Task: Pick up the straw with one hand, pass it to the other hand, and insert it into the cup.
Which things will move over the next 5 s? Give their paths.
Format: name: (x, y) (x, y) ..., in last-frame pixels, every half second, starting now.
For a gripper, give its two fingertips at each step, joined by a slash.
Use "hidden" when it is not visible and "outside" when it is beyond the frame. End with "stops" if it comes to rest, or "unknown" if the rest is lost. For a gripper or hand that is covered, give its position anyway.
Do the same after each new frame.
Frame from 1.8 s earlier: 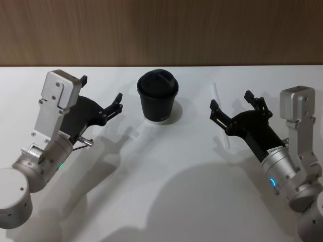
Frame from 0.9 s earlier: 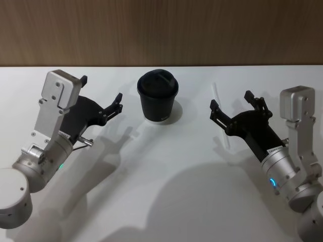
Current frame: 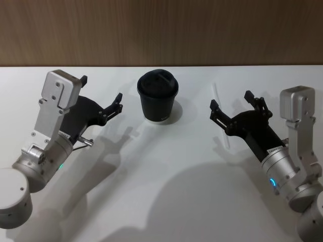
white translucent straw: (222, 116) (222, 116) (222, 116) (222, 116) (222, 116) (222, 116) (222, 116) (222, 116) (222, 116) (222, 115) (225, 105)
robot's right gripper: (214, 102)/(248, 93) (213, 107)/(246, 97) (206, 117)/(237, 105) (202, 122)/(234, 112) (209, 123)/(240, 116) (212, 126)/(243, 119) (213, 128)/(244, 121) (215, 128)/(242, 122) (222, 127)/(235, 124) (228, 127)/(230, 126) (230, 124)/(231, 123)

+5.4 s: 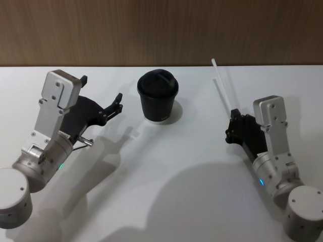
white translucent straw: (228, 95) (228, 73) (220, 62) (207, 61) (197, 66) (195, 69) stops
robot's left gripper: (86, 77)/(119, 95) (86, 77)/(119, 95) (86, 77)/(119, 95) (86, 77)/(119, 95) (92, 74)/(125, 93) (108, 61)/(140, 81) (122, 46)/(152, 67) (135, 40)/(160, 61) (144, 49)/(162, 66) (149, 48)/(165, 55) (160, 50)/(175, 51)
robot's right gripper: (235, 112)/(236, 111) (239, 94)/(240, 94) (234, 85)/(235, 84) (225, 88)/(226, 87) (219, 95)/(220, 94) (218, 98)/(219, 97) stops

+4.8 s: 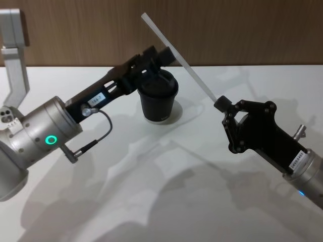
white translucent straw: (193, 71) (193, 71) (193, 71) (192, 71) (192, 71) (191, 71) (184, 67) (171, 58) (160, 51) (154, 44) (148, 39)
robot's left gripper: (156, 49)/(171, 52) (165, 51)/(179, 49) (173, 48)/(187, 45) (179, 46)/(186, 43) (180, 46)/(181, 46) (180, 47)/(181, 46) (181, 47)/(182, 47) (175, 44)/(177, 45) (158, 29)/(160, 30) (153, 19)/(154, 20) (151, 18)/(152, 19)
robot's right gripper: (218, 99)/(219, 98) (218, 99)/(219, 98) (218, 99)/(219, 98) (218, 99)/(219, 98) (218, 99)/(219, 98) (211, 103)/(222, 90) (203, 113)/(229, 80) (201, 116)/(233, 78) stops

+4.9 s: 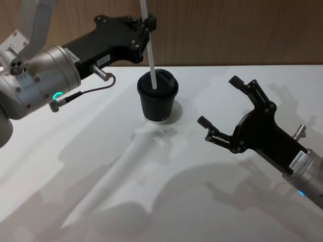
robot's left gripper: (151, 18)/(153, 19) (149, 18)/(150, 19) (150, 19)/(151, 20) (150, 22)/(151, 23) (151, 22)/(153, 23) (150, 24)/(152, 25) (151, 28)/(153, 29) (149, 30)/(151, 31) (149, 24)/(151, 25) (149, 20)/(151, 21) (150, 23)/(151, 24)

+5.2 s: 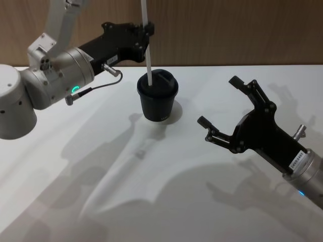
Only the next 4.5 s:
white translucent straw: (147, 41) (150, 44) (150, 48) (148, 54) (146, 67) (144, 78) (144, 80) (146, 83) stops
robot's left gripper: (150, 25)/(151, 26) (153, 29)/(155, 30) (153, 34)/(155, 35) (151, 41)/(152, 42) (148, 45)/(154, 49) (142, 43)/(162, 54) (140, 48)/(169, 65) (139, 63)/(168, 80) (121, 62)/(151, 77) (108, 59)/(139, 72)
robot's right gripper: (201, 116)/(233, 78) (201, 116)/(233, 78) (201, 116)/(233, 78) (201, 116)/(233, 78) (201, 116)/(233, 78) (201, 116)/(232, 78) (201, 96)/(233, 63) (197, 78)/(229, 55) (190, 78)/(220, 61) (187, 79)/(216, 63)

